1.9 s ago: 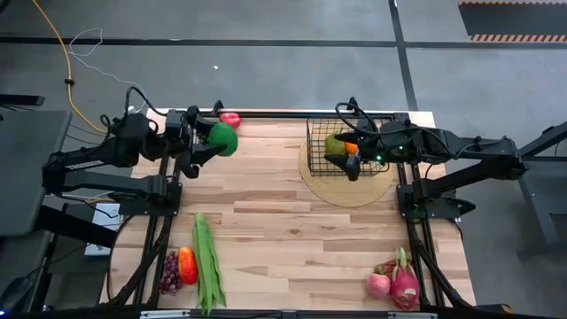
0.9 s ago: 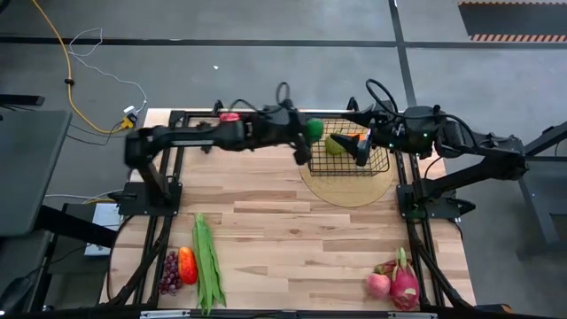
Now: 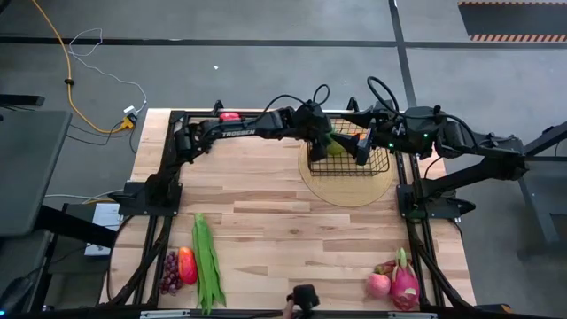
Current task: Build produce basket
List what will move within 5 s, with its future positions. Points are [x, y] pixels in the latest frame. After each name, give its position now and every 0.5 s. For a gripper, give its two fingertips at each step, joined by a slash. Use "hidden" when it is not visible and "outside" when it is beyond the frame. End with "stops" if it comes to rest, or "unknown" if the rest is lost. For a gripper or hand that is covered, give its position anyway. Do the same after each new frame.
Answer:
robot's left gripper: [327, 129]/[329, 144] [326, 124]/[329, 139] [324, 127]/[326, 142] [323, 125]/[326, 144] [319, 114]/[322, 136] [289, 110]/[292, 134] [252, 117]/[256, 144] [229, 118]/[230, 145] [234, 120]/[235, 147] stops
robot's right gripper: [331, 134]/[341, 117] [331, 134]/[341, 117] [331, 134]/[340, 117] [328, 133]/[337, 116] [327, 132]/[337, 115] [329, 132]/[338, 112] [329, 137]/[337, 116] [328, 138]/[337, 116] [329, 160]/[334, 147] [362, 256]/[378, 240] [374, 294]/[392, 277]

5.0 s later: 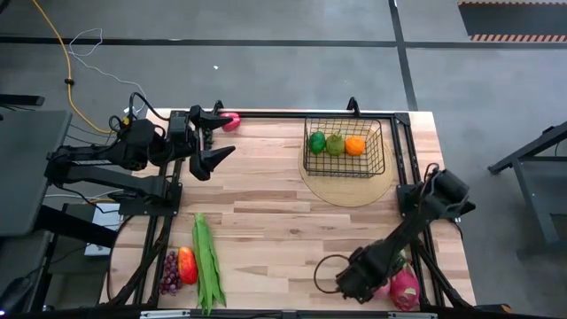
pink peach: [378, 284] [377, 286] [377, 286] hidden hidden [294, 159] [291, 150] [293, 140] [319, 127] [341, 129] [349, 142]
robot's left gripper: [233, 120]/[235, 147] [233, 119]/[236, 146] [233, 119]/[236, 146] [232, 116]/[236, 142] [230, 113]/[235, 138] [227, 108]/[234, 130] [228, 109]/[234, 131] [228, 110]/[235, 134] [231, 113]/[237, 135] stops
robot's right gripper: [374, 294]/[392, 277] [369, 297]/[386, 280] [365, 288]/[378, 275] [361, 272]/[372, 258] [319, 194]/[327, 178] [291, 166]/[296, 151] [292, 153]/[294, 139] [293, 143]/[296, 129] [310, 122]/[321, 111] [348, 136]/[362, 130] [354, 155]/[369, 155]

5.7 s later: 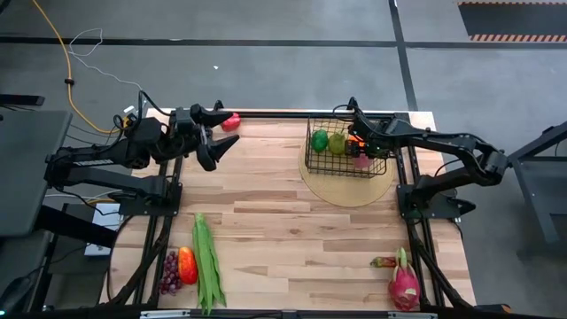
robot's left gripper: [234, 114]/[239, 136] [234, 115]/[239, 138] [234, 116]/[239, 138] [233, 119]/[238, 140] [232, 117]/[238, 139] [232, 117]/[238, 139] [229, 110]/[240, 128] [223, 97]/[242, 107] [218, 111]/[234, 122] [224, 117]/[237, 130] [229, 121]/[236, 131]
robot's right gripper: [355, 154]/[370, 155] [352, 154]/[373, 156] [343, 131]/[363, 129] [346, 133]/[363, 122] [349, 131]/[361, 116] [340, 133]/[346, 113] [340, 134]/[346, 116] [340, 134]/[347, 118] [340, 138]/[349, 126] stops

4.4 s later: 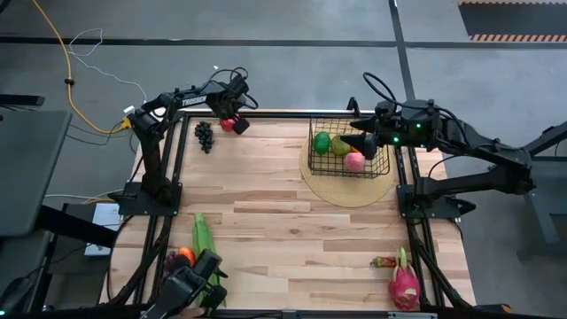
red bell pepper: [229, 121] [232, 124] [252, 109] [264, 141] [267, 149] [264, 147] [273, 161] [281, 167] [283, 168] [288, 166] [308, 160]
robot's left gripper: [223, 115]/[237, 128] [227, 120]/[236, 131] [245, 108]/[253, 117] [265, 134]/[270, 146] [271, 145]/[273, 158] [265, 142]/[267, 156] [275, 154]/[277, 169] [283, 164]/[285, 178] [284, 163]/[287, 177] [282, 159]/[285, 175] [259, 133]/[262, 155]
robot's right gripper: [340, 137]/[349, 126] [341, 139]/[350, 127] [342, 134]/[352, 122] [341, 133]/[352, 120] [338, 133]/[349, 119] [335, 128]/[345, 115] [317, 142]/[321, 125] [288, 177]/[290, 156] [284, 171]/[288, 155] [287, 166]/[290, 155] [324, 144]/[328, 134]

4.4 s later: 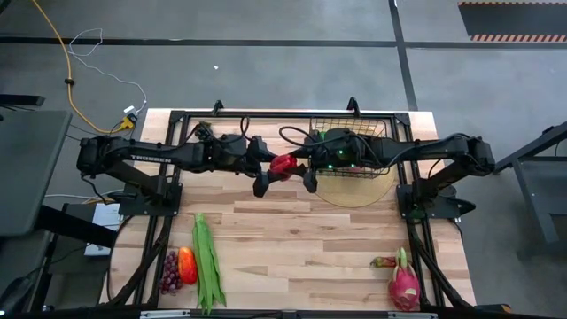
pink peach: [354, 162] [355, 162] [355, 162] [356, 162] [364, 163] [371, 164] stops
red bell pepper: [283, 167] [304, 161] [324, 155] [338, 154] [346, 160] [351, 161] stops
robot's left gripper: [284, 161]/[287, 176] [267, 140]/[269, 161] [227, 118]/[232, 138] [225, 121]/[230, 138] [224, 118]/[230, 135] [224, 119]/[230, 135] [224, 119]/[230, 136] [224, 119]/[230, 136] [227, 127]/[228, 147] stops
robot's right gripper: [285, 168]/[288, 157] [314, 147]/[318, 137] [341, 146]/[346, 136] [332, 154]/[337, 146] [345, 160]/[350, 152] [347, 162]/[352, 151] [347, 162]/[353, 152] [350, 163]/[359, 147] [349, 149]/[359, 134] [355, 132]/[361, 120] [354, 135]/[357, 123]

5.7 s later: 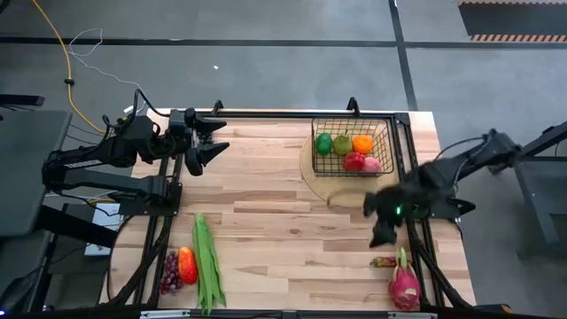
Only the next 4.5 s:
red chili pepper: [389, 262] [389, 262] hidden hidden hidden hidden [292, 187] [295, 177] [298, 166] [300, 160]
robot's left gripper: [227, 124]/[230, 144] [227, 124]/[230, 144] [227, 124]/[230, 144] [227, 123]/[230, 143] [226, 123]/[230, 142] [227, 123]/[230, 143] [226, 122]/[230, 142] [244, 135]/[244, 155] [251, 133]/[252, 153] [252, 133]/[253, 154]
robot's right gripper: [371, 246]/[375, 232] [381, 276]/[384, 253] [380, 270]/[382, 248] [381, 267]/[383, 254] [366, 239]/[366, 234] [321, 206]/[322, 202] [286, 177]/[287, 174] [294, 159]/[295, 153] stops

